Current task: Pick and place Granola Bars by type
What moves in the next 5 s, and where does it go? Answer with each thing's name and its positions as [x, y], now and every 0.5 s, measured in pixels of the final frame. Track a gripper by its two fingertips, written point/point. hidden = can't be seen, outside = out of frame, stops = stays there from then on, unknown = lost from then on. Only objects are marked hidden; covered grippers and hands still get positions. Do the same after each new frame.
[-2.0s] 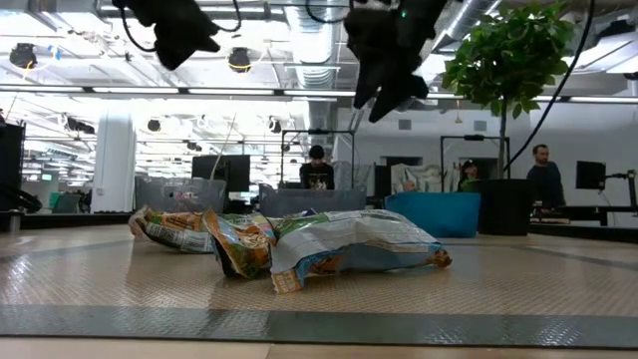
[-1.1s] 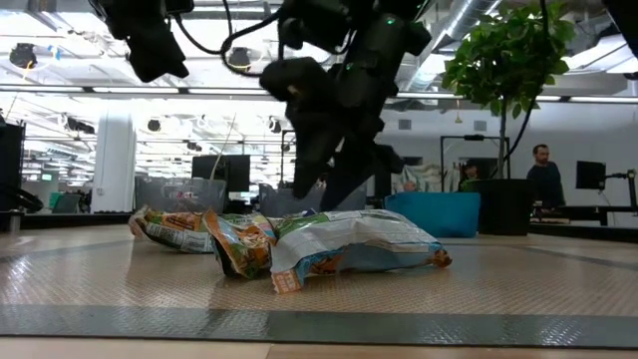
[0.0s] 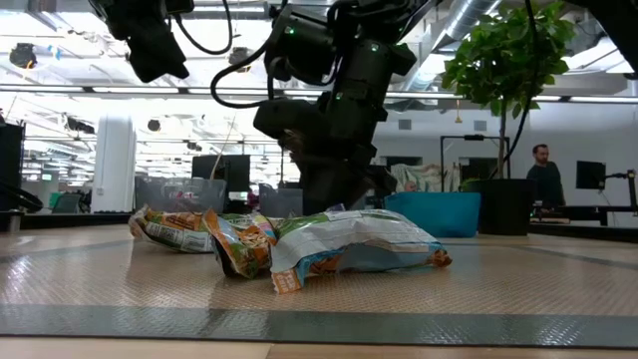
blue and purple granola bar: [317, 221] [314, 173] [377, 145] [427, 167] hidden hidden hidden hidden hidden hidden hidden
green and white granola bar: [356, 246] [356, 246] [356, 246] [356, 246] [356, 246] [356, 246] [356, 246] [356, 246] [357, 241] [351, 203] [333, 137]
robot's left gripper: [186, 74]/[183, 62] [194, 71]/[191, 59] [239, 39]/[243, 31] [239, 40]/[243, 32] [240, 39]/[243, 31] [237, 40]/[238, 29] [200, 24]/[192, 4] [158, 13]/outside [157, 15]/outside [167, 17]/outside [225, 37]/[224, 23]
robot's right gripper: [310, 242]/[316, 243] [308, 185]/[309, 186] [368, 135]/[368, 135] [425, 168]/[426, 168] [408, 170]/[424, 167] [413, 84]/[399, 95] [469, 146]/[423, 155] [420, 200]/[372, 201] [414, 273]/[378, 266] [355, 188]/[351, 189] [308, 112]/[309, 113]

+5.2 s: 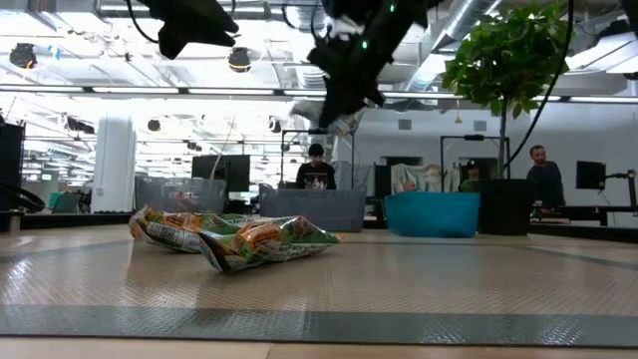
green and white granola bar: [327, 115] [337, 139] [310, 199] [309, 203] stops
green and white granola bar: [229, 225] [229, 225] [229, 225] [229, 225] [229, 225] [229, 225] [229, 225] [229, 225] [227, 219] [225, 214] [243, 169]
robot's left gripper: [235, 42]/[237, 31] [228, 56]/[233, 47] [226, 59]/[230, 49] [224, 47]/[225, 33] [183, 45]/[178, 25] [165, 41]/[157, 19] [154, 46]/[144, 24] [206, 139]/[200, 129] [223, 219]/[219, 217] [224, 226]/[223, 226] [235, 217]/[235, 217]
robot's right gripper: [320, 126]/[322, 127] [335, 147]/[338, 148] [332, 145]/[345, 149] [313, 101]/[316, 109] [352, 69]/[330, 85] [345, 158]/[318, 167] [327, 157]/[310, 168] [339, 19]/[329, 45] [425, 25]/[416, 46] [433, 24]/[425, 41] [421, 23]/[414, 39]

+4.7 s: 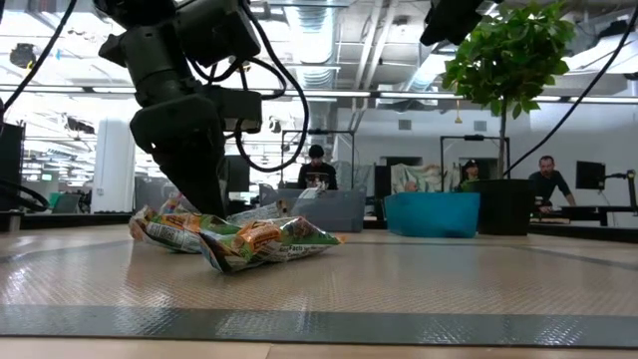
green and white granola bar: [225, 213] [256, 140] [286, 67] [305, 18] [309, 7] [316, 42] [324, 86] [333, 130] [332, 163] [331, 196] [330, 216]
robot's left gripper: [222, 226]/[222, 226] [266, 178]/[266, 178] [294, 60]/[294, 60] [312, 10]/[312, 10] outside [308, 21]/[310, 14] [283, 23]/outside [286, 6]/outside [287, 8]/outside [237, 66]/[237, 38] [196, 157]/[193, 136]
robot's right gripper: [433, 25]/[424, 42] [394, 39]/[393, 55] [341, 26]/[349, 46] outside/[327, 24] outside/[303, 7] [306, 3]/[306, 8] [332, 79]/[334, 80] [322, 114]/[325, 116] [315, 97]/[328, 108] [375, 16]/[376, 39] [428, 9]/[420, 35]

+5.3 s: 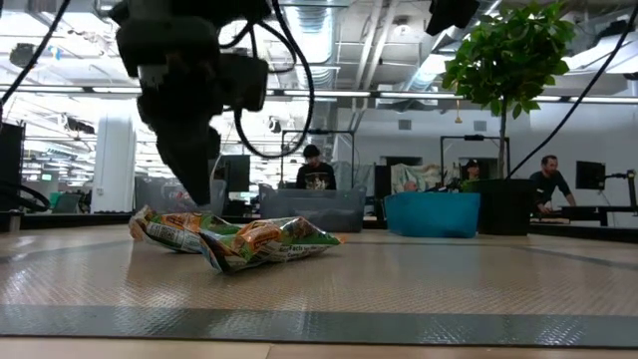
green and orange granola bar: [186, 231] [210, 225] [237, 194] [270, 159] [294, 148] [304, 180] [310, 212] stops
robot's left gripper: [204, 201]/[201, 188] [195, 246]/[190, 241] [226, 200]/[227, 198] [288, 126]/[289, 125] [297, 159]/[298, 158] [296, 169]/[305, 161] [306, 131]/[313, 116] [248, 98]/[258, 69] [266, 165]/[299, 122] [254, 252]/[295, 219] [277, 251]/[307, 236]
robot's right gripper: [440, 7]/[430, 33] [445, 8]/[433, 33] [435, 1]/[424, 27] [375, 17]/[380, 32] [382, 54]/[394, 58] [382, 56]/[394, 60] [373, 36]/[378, 48] [425, 16]/[415, 38] [431, 15]/[419, 38] [432, 19]/[419, 40] [433, 24]/[420, 43]

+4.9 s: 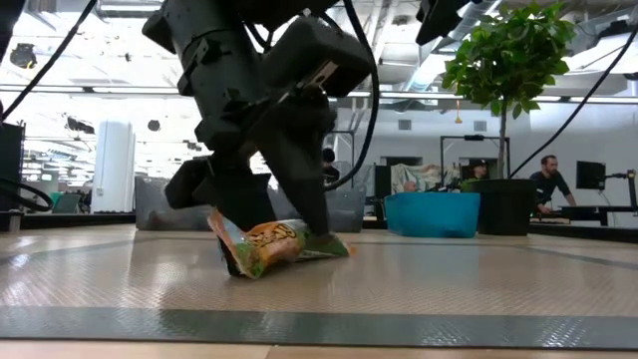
green and orange granola bar: [278, 245] [281, 241] [326, 144] [309, 147] [308, 167] [316, 200] [317, 206] stops
robot's left gripper: [280, 255]/[316, 234] [296, 241]/[302, 238] [327, 140]/[331, 138] [304, 143]/[306, 142] [296, 150]/[307, 143] [322, 90]/[330, 76] [296, 11]/outside outside outside [277, 0]/outside outside
robot's right gripper: [432, 23]/[419, 42] [433, 22]/[420, 42] [393, 7]/[388, 24] [379, 45]/[387, 51] [378, 46]/[386, 52] [426, 11]/[425, 30] [490, 22]/[488, 45] [505, 38]/[495, 62] [504, 59]/[494, 80] [507, 76]/[495, 95] [516, 77]/[499, 96]

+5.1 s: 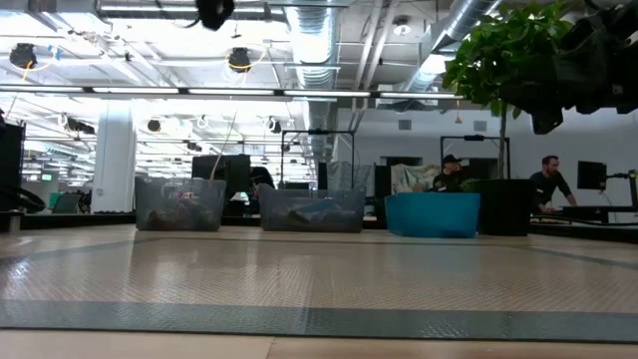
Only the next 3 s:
robot's left gripper: outside [170, 91]/[152, 64] [130, 94]/[97, 69] [137, 65]/[108, 44] [141, 65]/[114, 46] stops

